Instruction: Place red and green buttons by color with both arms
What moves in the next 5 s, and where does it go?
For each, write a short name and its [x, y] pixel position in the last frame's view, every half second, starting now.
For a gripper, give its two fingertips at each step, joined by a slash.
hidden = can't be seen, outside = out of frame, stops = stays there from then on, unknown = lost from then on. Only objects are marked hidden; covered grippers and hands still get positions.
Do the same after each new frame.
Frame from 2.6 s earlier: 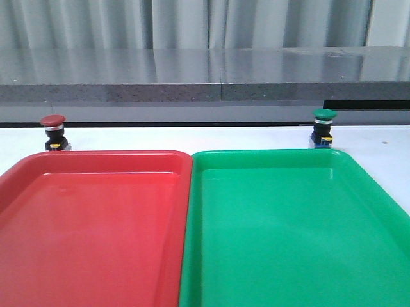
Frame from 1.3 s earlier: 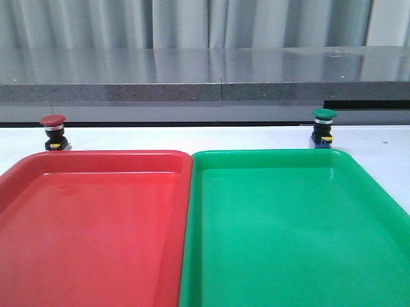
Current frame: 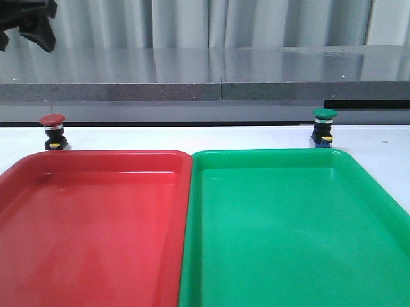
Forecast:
red push button: [56, 134] [56, 134] [56, 134] [56, 134] [56, 133] [52, 93] [77, 115] [109, 152] [112, 160] [109, 165] [107, 168]
robot's left gripper: [16, 46]/[50, 47] [39, 77]/[71, 78] [45, 111]/[76, 112] [48, 121]/[78, 123] [54, 121]/[73, 122] [44, 75]/[64, 73] [92, 75]/[112, 72] [114, 134]/[136, 131] [109, 139]/[131, 138] [109, 138]/[130, 137] [101, 149]/[122, 148]

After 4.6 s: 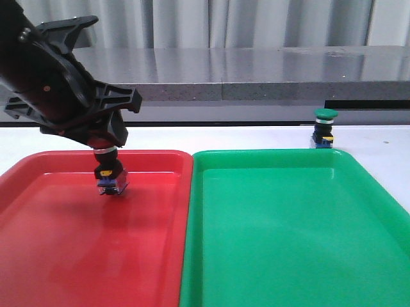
robot's left gripper: [106, 144]/[128, 143] [101, 149]/[122, 148] [96, 149]/[129, 147] [90, 99]/[124, 93] outside outside stops

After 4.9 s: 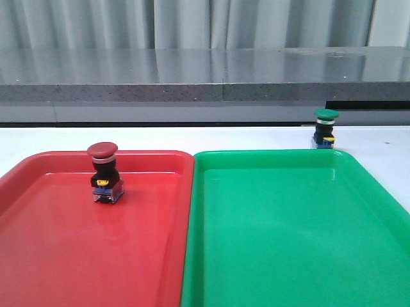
robot's right gripper: outside outside outside outside outside outside [383, 67]/[383, 67] [331, 98]/[370, 93] [315, 105]/[351, 100] [304, 114]/[337, 110] [309, 121]/[331, 118]

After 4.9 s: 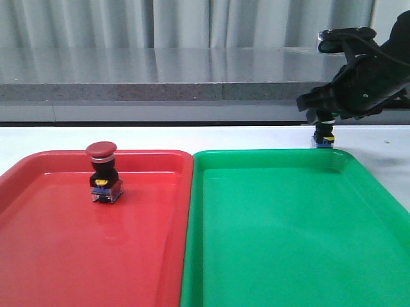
green push button: [323, 130] [323, 130] [330, 90] [284, 105] [279, 155] [279, 161] [278, 166] [277, 171] stops
robot's right gripper: [306, 121]/[333, 117] [310, 120]/[331, 118] [314, 74]/[337, 71] [267, 87]/[290, 84] [261, 135]/[286, 133] [260, 149]/[285, 147] [261, 151]/[286, 149] [255, 154]/[295, 151] [254, 147]/[296, 146] [262, 73]/[306, 76] outside

